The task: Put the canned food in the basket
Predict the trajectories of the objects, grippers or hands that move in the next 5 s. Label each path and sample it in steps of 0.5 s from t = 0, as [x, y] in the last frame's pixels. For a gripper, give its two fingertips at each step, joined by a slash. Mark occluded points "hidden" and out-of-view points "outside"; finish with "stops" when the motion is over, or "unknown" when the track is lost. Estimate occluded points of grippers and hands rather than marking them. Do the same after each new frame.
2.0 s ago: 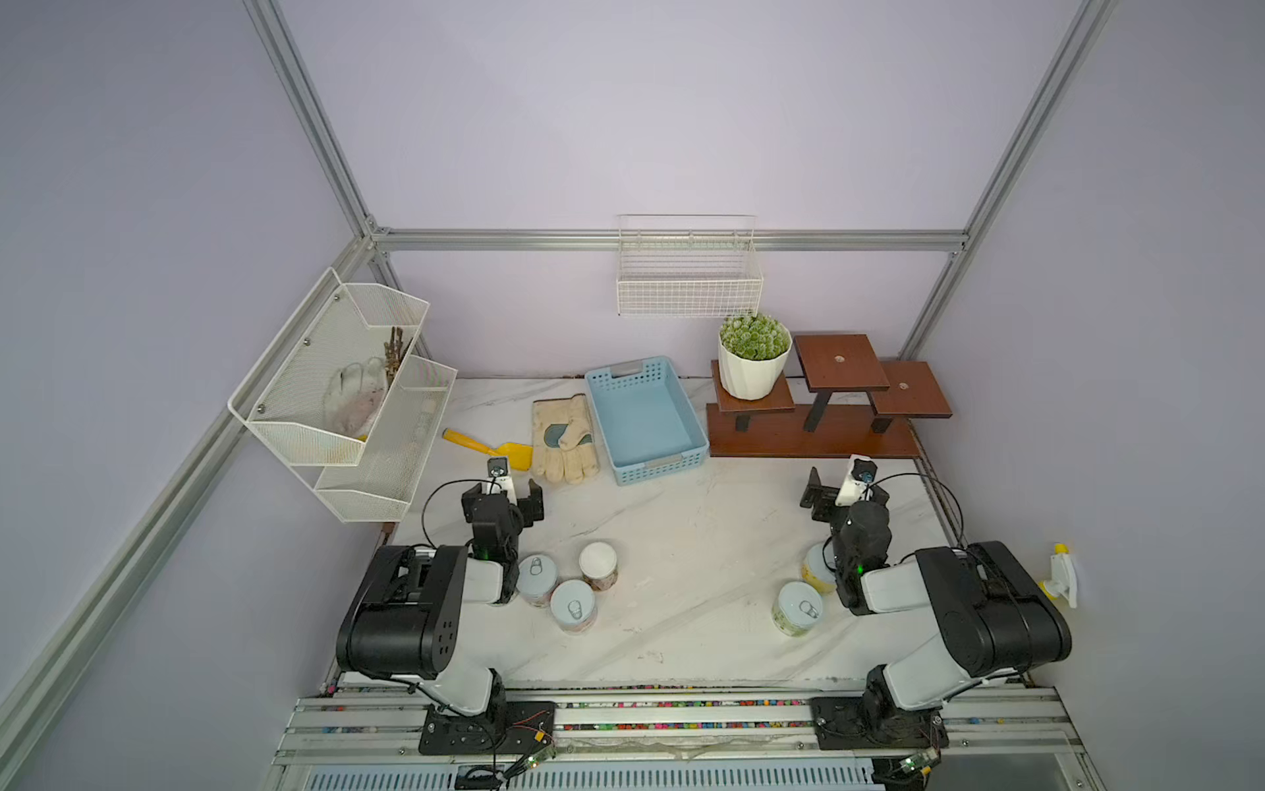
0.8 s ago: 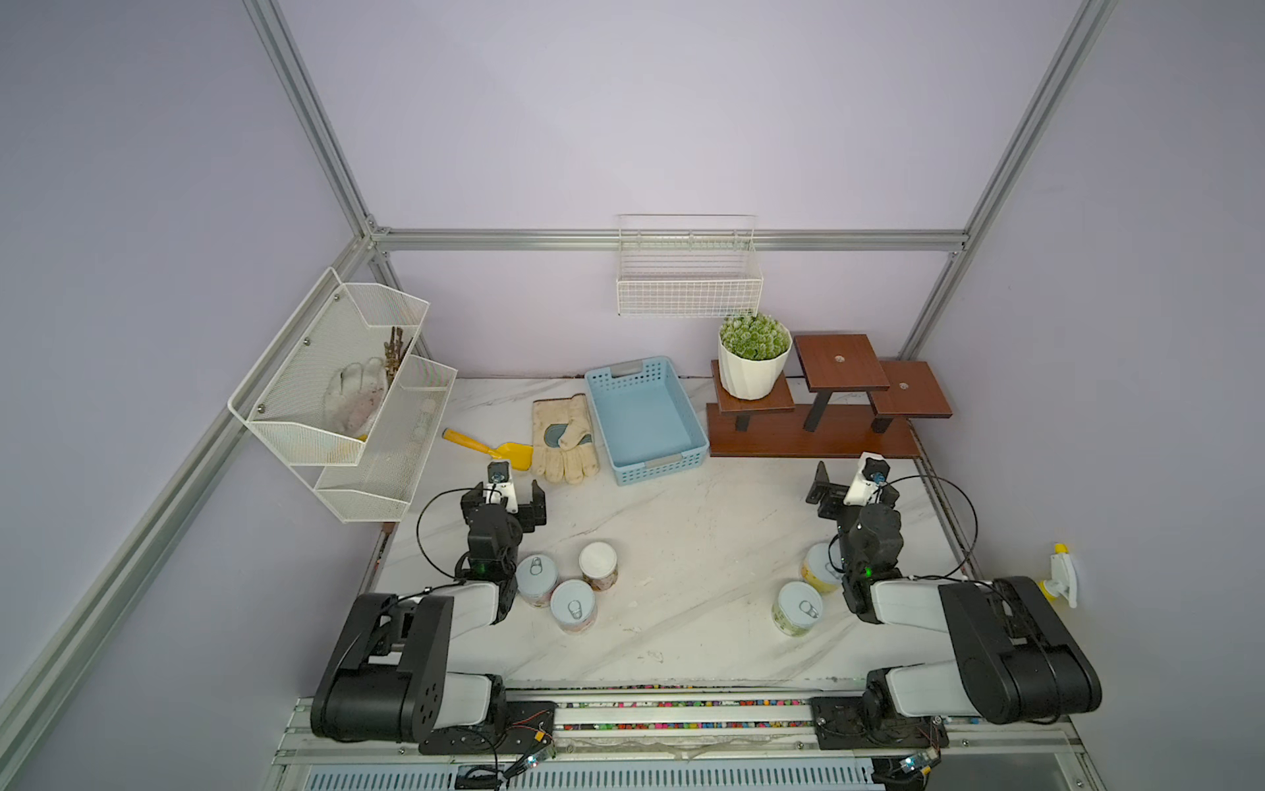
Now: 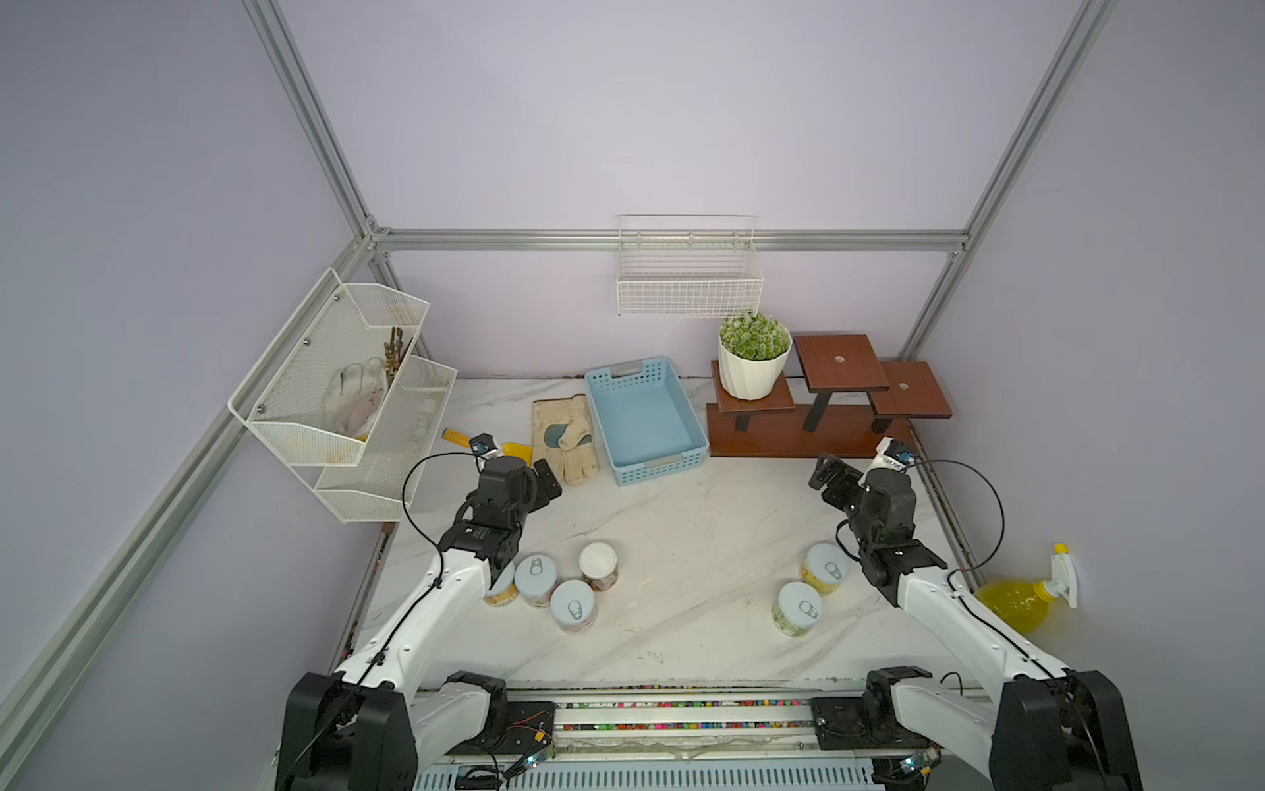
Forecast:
blue plastic basket: [646, 419] [646, 419] [646, 419] [646, 419] [646, 419] [647, 433] [667, 463] [676, 475] [682, 482] [687, 488] [700, 516]
robot's left gripper: [498, 488]/[545, 467] [551, 468]/[598, 457] [536, 492]/[584, 476] [522, 498]/[568, 480] [527, 497]/[573, 482] [546, 502]/[589, 486] [589, 478]/[628, 463] [612, 489]/[652, 477] [623, 496]/[657, 487] [638, 506]/[662, 501] [651, 539]/[672, 537]
robot's right gripper: [823, 455]/[865, 478] [726, 462]/[767, 466] [650, 461]/[693, 451] [626, 440]/[670, 429] [628, 451]/[671, 439] [639, 473]/[681, 459] [662, 504]/[707, 491] [682, 523]/[731, 511] [713, 493]/[755, 489] [722, 499]/[743, 496] [740, 528]/[760, 525]

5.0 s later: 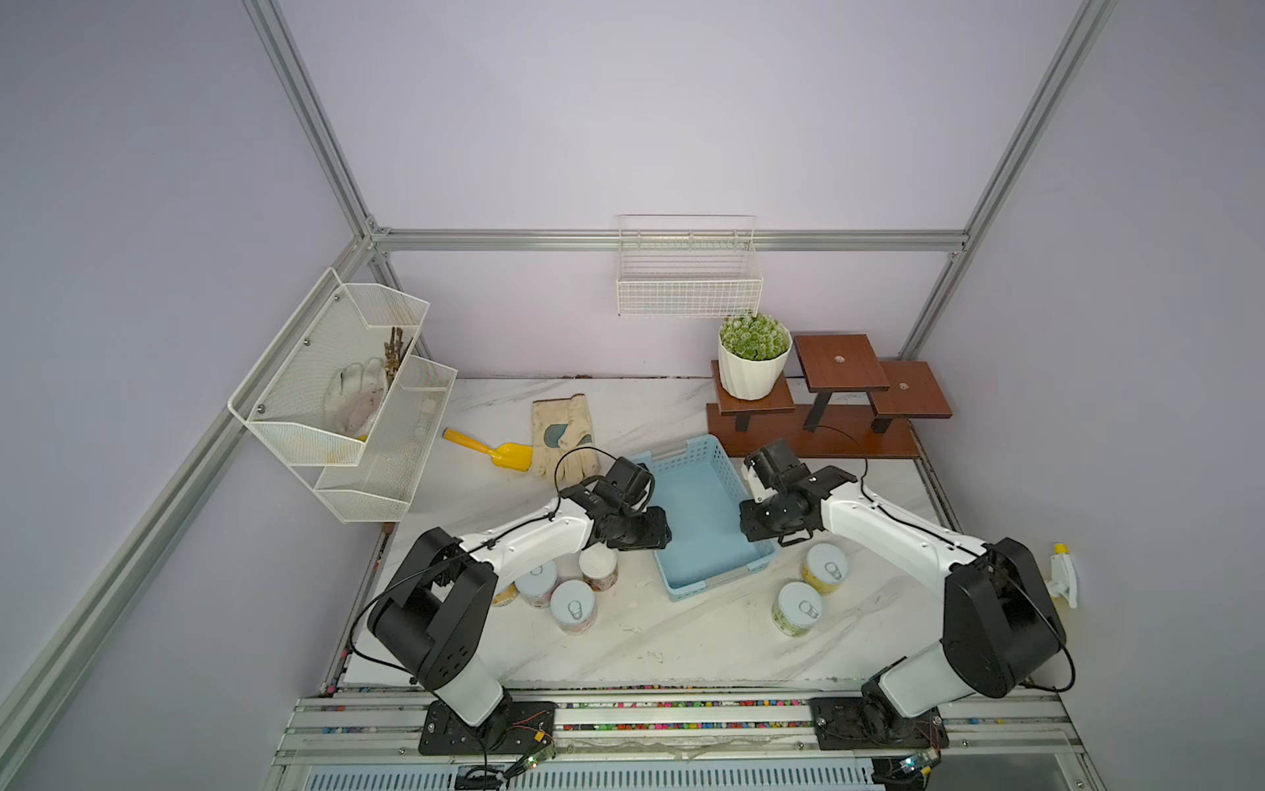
blue plastic basket: [700, 516] [692, 540] [698, 550] stops
yellow pull-tab can: [824, 568] [824, 568] [824, 568] hidden [824, 568] [824, 568] [824, 568] [824, 568] [822, 569] [826, 563] [838, 542]
robot's left gripper: [651, 539]/[672, 537] [637, 556]/[659, 555] [627, 564]/[673, 565] [620, 505]/[672, 511] [624, 499]/[674, 507] [617, 495]/[663, 497] [609, 495]/[652, 492] [593, 495]/[637, 489] [548, 498]/[595, 484] [542, 505]/[589, 489] [533, 509]/[579, 491]
robot's right gripper: [740, 528]/[760, 525] [728, 572]/[749, 567] [727, 584]/[767, 577] [753, 548]/[805, 555] [782, 540]/[838, 557] [809, 539]/[862, 563] [803, 550]/[853, 575] [804, 552]/[851, 573] [804, 559]/[851, 579] [807, 560]/[849, 578] [821, 534]/[866, 553]

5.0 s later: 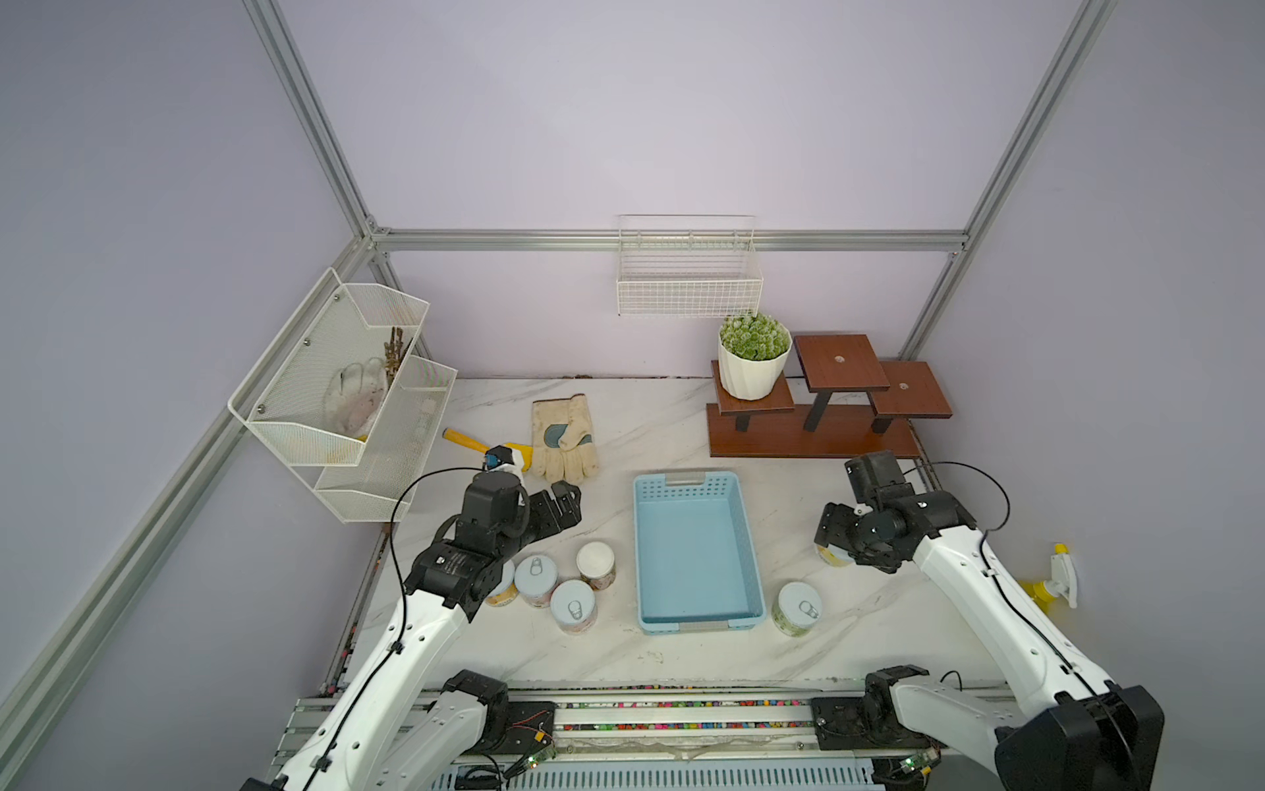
yellow pull-tab can: [838, 542] [783, 525] [718, 511] [671, 501] stops
robot's left gripper: [533, 509]/[579, 491] [528, 509]/[571, 488] [494, 512]/[539, 487] [502, 514]/[546, 493] [531, 491]/[569, 486] [536, 486]/[572, 484] [538, 492]/[574, 489] [546, 501]/[591, 502] [573, 509]/[623, 521] [571, 540]/[620, 558] [573, 550]/[619, 565]
robot's right gripper: [821, 534]/[866, 552] [769, 523]/[814, 529] [704, 512]/[745, 509] [653, 503]/[692, 495] [643, 506]/[680, 498] [643, 508]/[681, 500] [642, 507]/[684, 498] [658, 495]/[703, 486] [718, 512]/[766, 506] [741, 512]/[785, 513] [751, 528]/[797, 529]

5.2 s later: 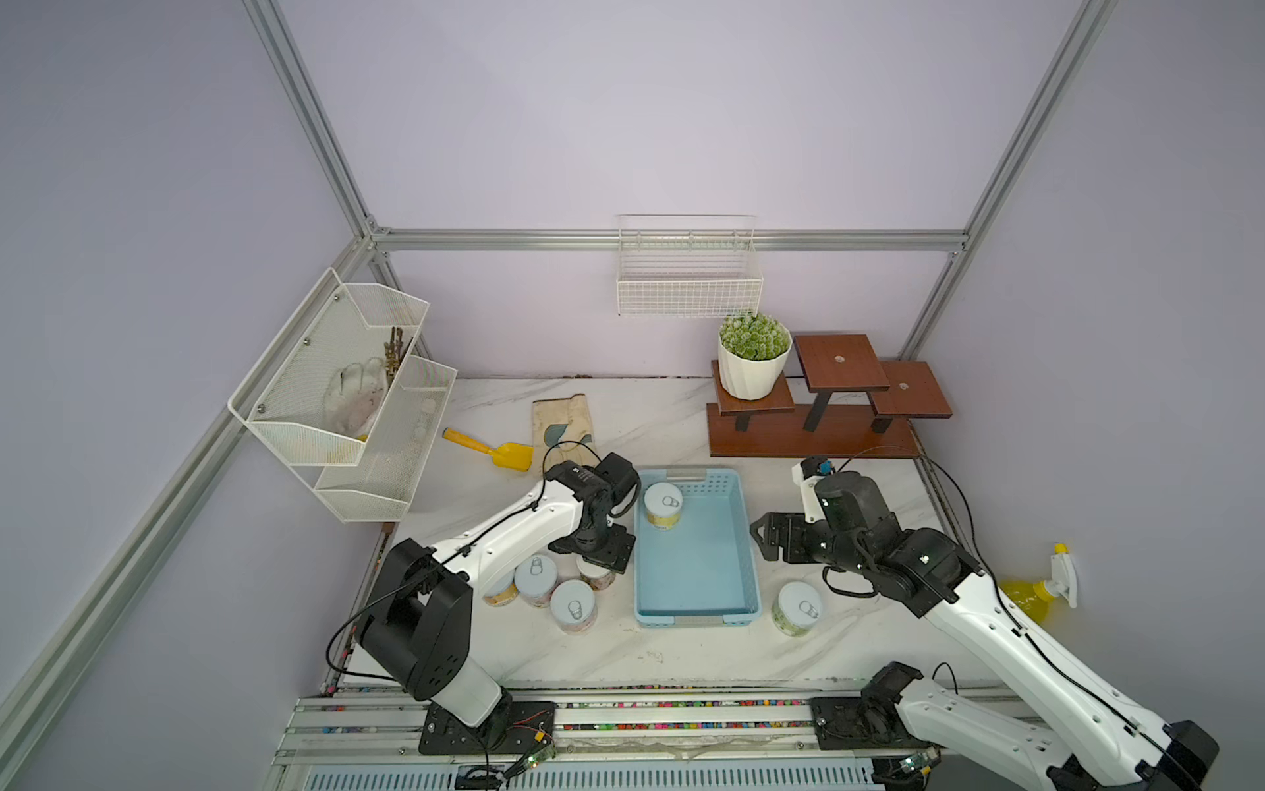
small white-lidded can: [597, 566] [597, 566] [597, 566] [598, 555] [603, 522] [656, 499] [689, 495] [701, 497] stops
robot's left gripper: [574, 551]/[619, 565] [576, 561]/[615, 573] [579, 561]/[616, 572] [579, 561]/[612, 571] [585, 516]/[621, 527] [646, 489]/[679, 505] [678, 485]/[709, 502] [688, 486]/[718, 503] [693, 489]/[721, 506] stops
robot's right gripper: [751, 529]/[797, 529] [749, 528]/[793, 529] [747, 529]/[791, 530] [748, 528]/[792, 530] [757, 534]/[805, 537] [768, 558]/[817, 562] [773, 563]/[813, 565] [776, 562]/[814, 563] stops

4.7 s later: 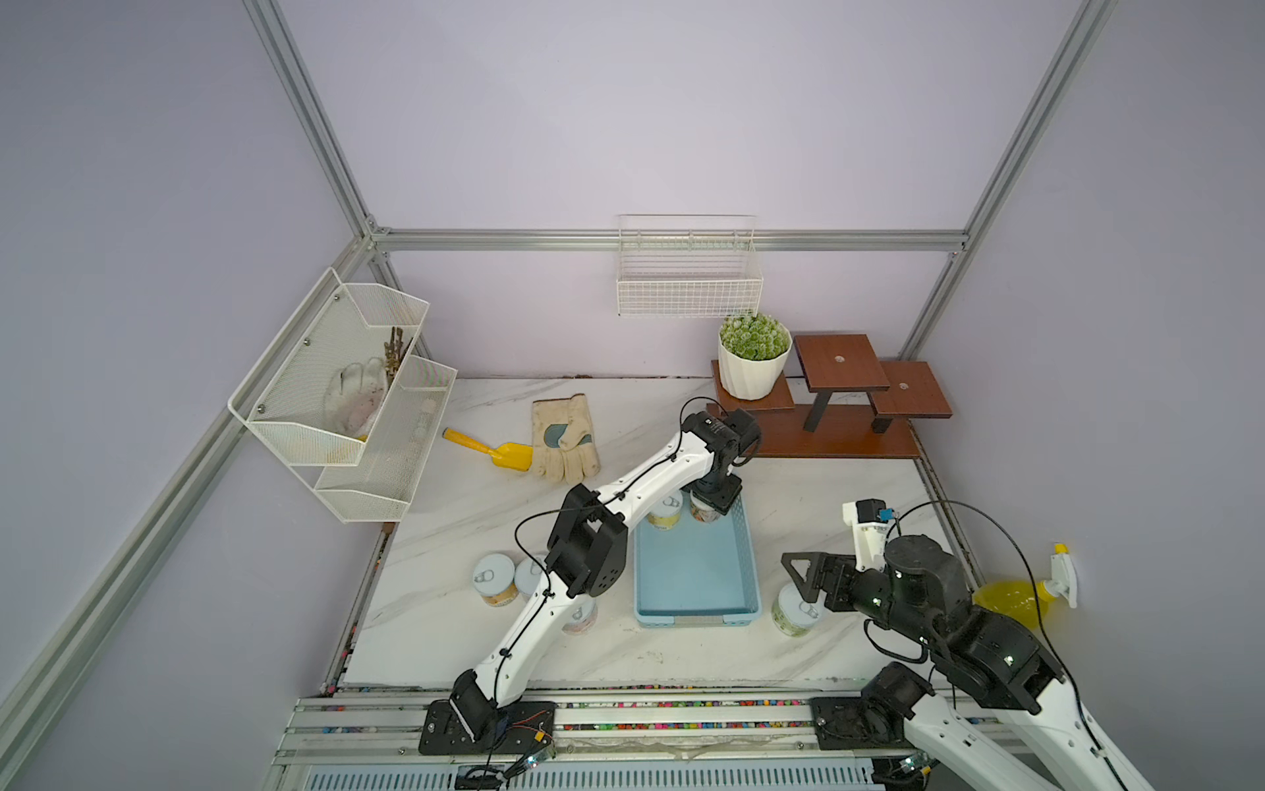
robot's left gripper: [696, 491]/[723, 508] [694, 487]/[733, 509] [699, 479]/[742, 502] [677, 471]/[724, 496] [655, 494]/[702, 520] [678, 517]/[711, 553] [684, 512]/[713, 551] [692, 520]/[719, 558] stops
robot's right gripper: [782, 557]/[820, 560] [782, 557]/[819, 560] [782, 555]/[819, 559] [778, 548]/[814, 552] [765, 545]/[801, 548] [778, 550]/[820, 564] [788, 566]/[838, 586] [779, 595]/[831, 614] [774, 591]/[827, 609] [775, 596]/[827, 608] [776, 602]/[825, 612]

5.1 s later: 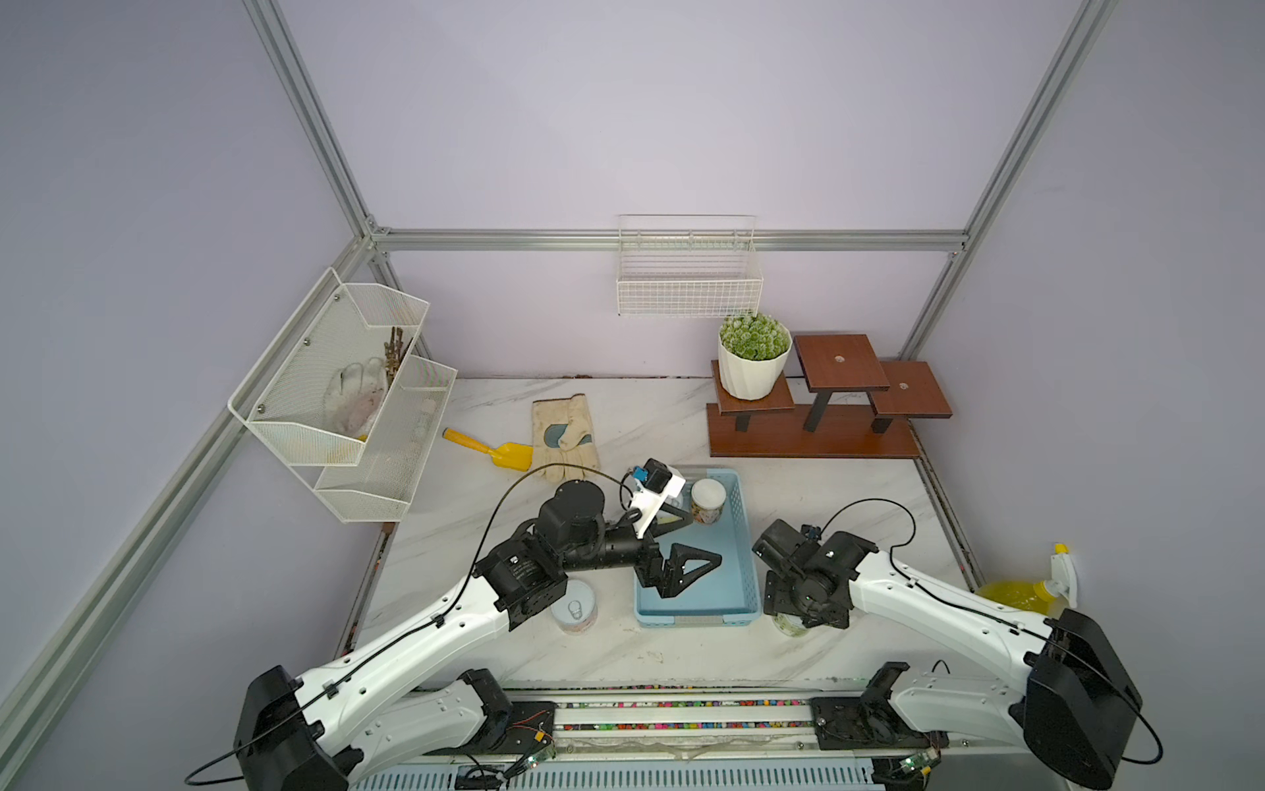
green pull-tab can: [797, 607] [798, 609] [798, 609] [802, 579] [776, 545] [736, 527] [716, 522] [712, 525] stops
robot's left gripper: [693, 520]/[719, 559] [693, 522]/[720, 560] [695, 520]/[722, 558] [685, 517]/[715, 553] [643, 502]/[675, 530] [620, 503]/[653, 527] [601, 505]/[639, 522] [598, 508]/[637, 523] [599, 510]/[638, 523] [599, 510]/[638, 523] [619, 524]/[659, 544]
robot's right gripper: [775, 602]/[824, 612] [775, 604]/[822, 617] [778, 603]/[823, 616] [779, 578]/[825, 589] [755, 541]/[803, 544] [712, 524]/[757, 523] [694, 521]/[736, 516] [691, 526]/[732, 522] [697, 533]/[737, 531] [690, 528]/[738, 529] [699, 509]/[751, 513]

